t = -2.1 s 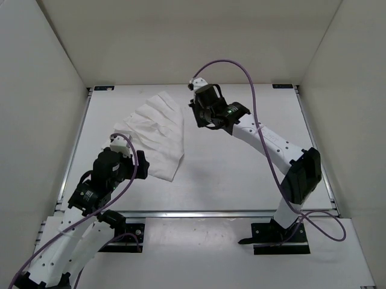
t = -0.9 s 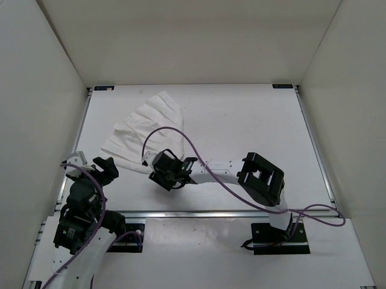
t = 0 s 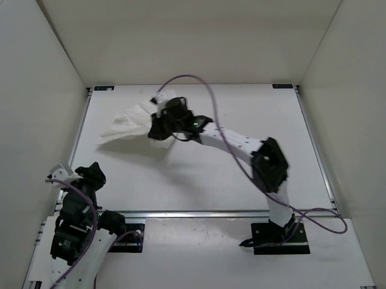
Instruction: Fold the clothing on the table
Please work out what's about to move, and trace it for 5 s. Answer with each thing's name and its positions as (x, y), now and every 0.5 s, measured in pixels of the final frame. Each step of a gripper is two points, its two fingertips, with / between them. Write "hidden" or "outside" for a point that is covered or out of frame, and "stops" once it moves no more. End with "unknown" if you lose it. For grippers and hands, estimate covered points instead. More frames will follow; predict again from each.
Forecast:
white pleated skirt: (144, 122) (177, 142) (183, 131) (202, 127) (235, 146) (236, 147) (230, 155) (206, 157) (181, 158) (180, 159) (180, 156)
robot's left gripper: (86, 169)/(95, 163) (99, 161)/(109, 157) (92, 164)/(102, 159) (109, 158)/(118, 155) (165, 154)/(173, 154) (229, 132)/(238, 133) (242, 143)/(253, 144) (211, 160)/(218, 160) (193, 149)/(205, 150) (195, 147)/(209, 148) (199, 142)/(212, 139)
robot's right gripper: (150, 135)/(151, 135) (222, 163)/(222, 163) (159, 122)/(159, 122) (225, 177)/(225, 177) (239, 191)/(239, 191) (238, 191)/(238, 191) (224, 197)/(224, 197) (225, 197)/(225, 198) (213, 190)/(213, 190) (211, 190)/(212, 190) (206, 190)/(207, 190)

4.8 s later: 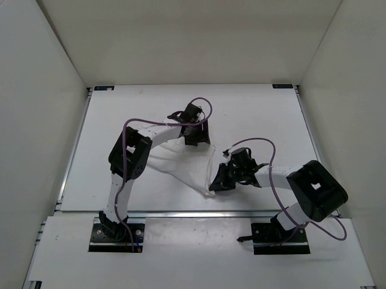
white pleated skirt: (180, 157) (182, 154) (184, 154) (189, 154) (200, 157) (213, 164) (213, 163) (213, 163) (213, 164) (190, 177) (174, 184)
robot's left gripper: (197, 144)/(210, 142) (201, 141)/(212, 139) (204, 141)/(204, 141) (195, 116)/(195, 116) (175, 125)/(176, 125) (211, 149)/(221, 148) (231, 145)/(244, 141) (240, 146)/(255, 141) (242, 161)/(242, 161) (203, 162)/(203, 162) (193, 150)/(204, 151)
robot's right gripper: (210, 190)/(210, 190) (206, 192)/(206, 192) (211, 191)/(211, 191) (224, 175)/(224, 175) (228, 157)/(228, 157) (235, 199)/(235, 199) (233, 199)/(233, 199) (232, 199)/(232, 199) (232, 198)/(232, 198) (229, 197)/(229, 197) (221, 191)/(221, 191)

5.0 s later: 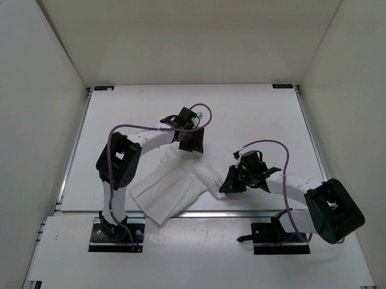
white pleated skirt: (174, 184) (173, 183) (171, 181) (178, 165) (181, 125) (190, 130) (196, 119) (190, 138) (189, 142) (191, 141) (198, 142)
robot's left gripper: (192, 150)/(203, 151) (191, 146)/(202, 149) (198, 151)/(198, 152) (194, 116)/(194, 116) (145, 101)/(145, 101) (164, 92)/(164, 92) (161, 115)/(161, 115) (158, 172)/(169, 170) (159, 185)/(170, 181) (169, 178)/(169, 178) (164, 170)/(164, 170)
robot's right gripper: (220, 191)/(220, 191) (219, 191)/(219, 191) (219, 190)/(219, 190) (240, 144)/(241, 144) (241, 127)/(241, 127) (220, 99)/(220, 99) (228, 122)/(228, 122) (227, 167)/(236, 169) (228, 165)/(235, 166) (231, 163)/(231, 163) (234, 162)/(234, 162)

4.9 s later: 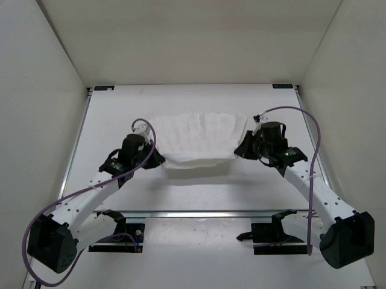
white pleated skirt: (198, 138) (201, 168) (204, 168) (202, 158) (201, 157) (201, 157) (198, 162) (196, 161) (195, 157) stops
robot's left gripper: (164, 160)/(164, 160) (162, 187)/(162, 187) (164, 179)/(164, 179) (153, 138)/(160, 131) (156, 144)/(166, 139) (162, 151)/(165, 150) (162, 158)/(162, 158) (156, 156)/(156, 156) (148, 155)/(156, 151) (154, 163)/(161, 159) (164, 164)/(165, 164)
robot's right gripper: (235, 152)/(235, 152) (239, 194)/(239, 194) (243, 184)/(243, 184) (235, 133)/(238, 137) (232, 143)/(237, 144) (226, 152)/(229, 153) (228, 151)/(228, 151) (231, 146)/(231, 146) (232, 137)/(237, 139) (231, 157)/(236, 158) (233, 163)/(234, 163)

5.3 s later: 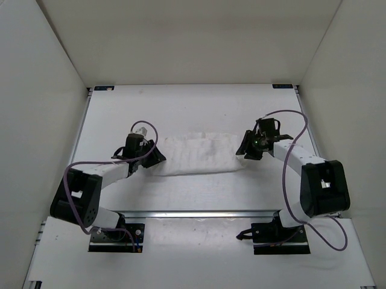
white pleated skirt: (198, 154) (198, 154) (196, 154) (200, 153) (210, 153) (205, 153) (199, 153) (195, 153) (194, 153) (194, 151) (195, 148)
robot's left gripper: (159, 161)/(166, 158) (150, 169)/(160, 165) (150, 176)/(162, 170) (159, 171)/(159, 171) (176, 172)/(176, 172) (181, 168)/(181, 168) (179, 169)/(179, 169) (171, 173)/(177, 169) (156, 172)/(161, 168) (151, 174)/(161, 168) (152, 167)/(168, 164)
robot's right gripper: (237, 153)/(243, 156) (236, 165)/(248, 170) (231, 161)/(243, 167) (240, 164)/(240, 164) (251, 152)/(251, 152) (208, 144)/(208, 144) (184, 164)/(184, 164) (180, 158)/(186, 157) (187, 164)/(187, 164) (183, 158)/(183, 158) (240, 143)/(240, 143)

